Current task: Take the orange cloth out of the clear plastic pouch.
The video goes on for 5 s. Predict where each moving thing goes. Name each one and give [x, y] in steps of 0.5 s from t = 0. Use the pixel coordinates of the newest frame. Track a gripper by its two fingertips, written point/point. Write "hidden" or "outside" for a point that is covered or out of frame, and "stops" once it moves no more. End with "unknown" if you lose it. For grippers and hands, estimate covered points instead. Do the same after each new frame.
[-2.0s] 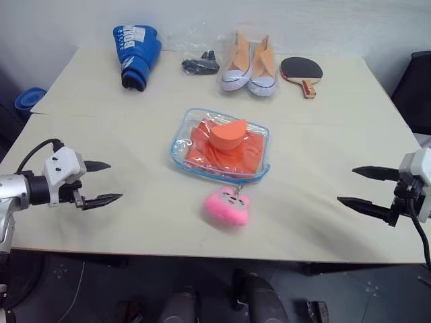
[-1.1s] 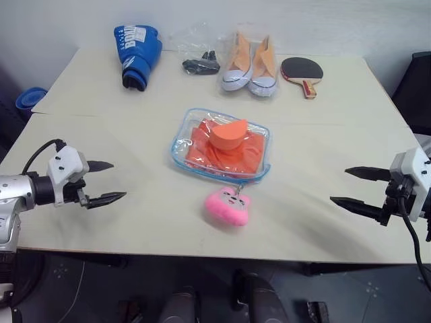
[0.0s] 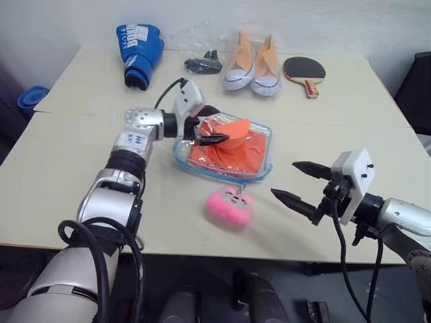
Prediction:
orange half-round foam block: [231, 135] [233, 135] [233, 136] [234, 136] [233, 136] [231, 137] [141, 119] [97, 155] stops
left gripper: [220, 112]/[230, 137] [232, 122]/[239, 141] [235, 131]/[238, 139] [223, 119]/[231, 141] [223, 121]/[232, 144] [226, 130]/[234, 147] [139, 116]/[151, 129] [92, 149]/[107, 165] [73, 130]/[91, 157] [161, 137]/[159, 167] [190, 149]/[184, 168]
right gripper: [292, 164]/[271, 190] [299, 157]/[276, 182] [300, 151]/[276, 177] [298, 154]/[274, 180] [300, 155]/[277, 181] [304, 153]/[280, 179] [280, 163]/[263, 194] [260, 176]/[252, 210] [267, 179]/[259, 212] [275, 178]/[263, 209] [282, 180]/[267, 212]

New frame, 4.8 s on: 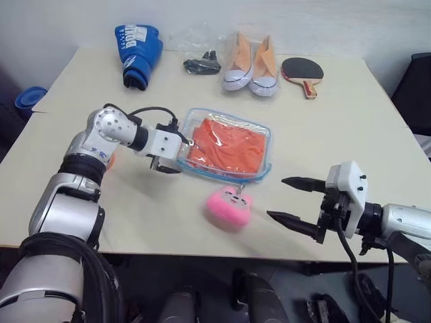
clear plastic pouch with blue trim: [223, 146] [224, 146] [218, 160] [213, 171] [211, 170] [210, 170] [210, 170] [210, 169] [210, 169] [212, 167] [227, 165]
orange cloth: [226, 148] [228, 148] [220, 161] [215, 172] [215, 171] [215, 171] [215, 171] [214, 171] [214, 170] [216, 169] [231, 167]
pink plush keychain: [230, 206] [230, 206] [232, 220] [234, 231] [234, 232] [234, 233] [234, 233] [235, 231] [236, 229] [230, 222] [194, 197]
left gripper: [190, 143]/[182, 172] [189, 158]/[188, 161] [184, 177]/[183, 181] [181, 192]/[180, 196] [172, 179]/[170, 197] [187, 176]/[179, 204] [220, 213]/[205, 237] [232, 225]/[217, 243] [229, 221]/[220, 232] [220, 213]/[216, 220] [183, 190]/[183, 196]
right gripper: [281, 180]/[266, 212] [283, 180]/[267, 211] [279, 186]/[266, 218] [276, 191]/[266, 224] [278, 192]/[268, 225] [281, 194]/[270, 227] [278, 196]/[268, 231] [270, 192]/[262, 223] [259, 183]/[255, 207] [253, 185]/[254, 196] [269, 189]/[270, 196]

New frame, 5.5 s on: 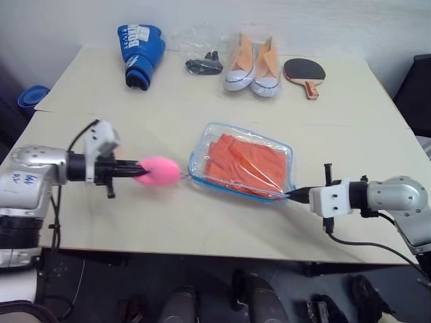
clear plastic pouch with blue trim: [242, 164] [242, 166] [242, 168] [242, 168] [243, 168] [248, 170] [257, 167] [262, 163] [263, 164] [263, 163] [265, 160]
orange cloth: [246, 166] [246, 168] [245, 171] [245, 171] [246, 171] [250, 172] [258, 169] [263, 165] stops
pink plush keychain: [158, 172] [151, 172] [160, 185] [162, 180] [162, 180] [166, 181] [183, 187] [197, 188] [198, 186] [199, 185] [203, 185]
left gripper: [146, 168]/[149, 172] [129, 165]/[135, 176] [125, 174]/[136, 193] [170, 162]/[167, 189] [206, 165]/[197, 193] [212, 171]/[208, 186] [227, 172]/[227, 176] [239, 170]/[240, 173] [240, 172]/[241, 175] [242, 170]/[242, 173] [244, 167]/[244, 171]
right gripper: [284, 193]/[286, 196] [291, 188]/[289, 206] [298, 180]/[290, 216] [284, 178]/[271, 213] [278, 182]/[263, 216] [278, 185]/[263, 217] [274, 187]/[261, 212] [270, 183]/[260, 198] [272, 176]/[259, 190] [270, 171]/[256, 188] [269, 168]/[258, 182]

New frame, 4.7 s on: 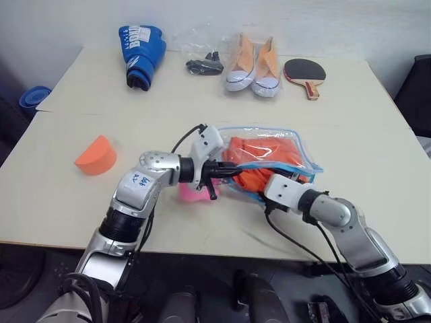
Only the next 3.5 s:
clear plastic pouch with blue trim: [264, 163] [265, 159] [269, 158] [273, 158] [273, 157] [263, 157] [252, 157] [245, 158]
orange cloth: [265, 165] [265, 161] [268, 166] [271, 173] [271, 193] [301, 184] [330, 176] [348, 170]
pink plush keychain: [199, 184] [205, 186] [208, 186] [211, 185] [209, 184] [211, 187] [214, 191] [215, 194]
left gripper: [242, 168]/[242, 171] [244, 167]/[244, 170] [240, 162]/[240, 165] [235, 156]/[235, 159] [226, 148]/[226, 151] [221, 155]/[220, 162] [217, 161]/[214, 172] [214, 161]/[211, 180]
right gripper: [269, 169]/[255, 188] [269, 168]/[260, 178] [271, 178]/[267, 183] [274, 189]/[272, 193] [275, 211]/[274, 213] [307, 200]/[303, 206] [338, 189]/[332, 198] [360, 179]/[345, 197]

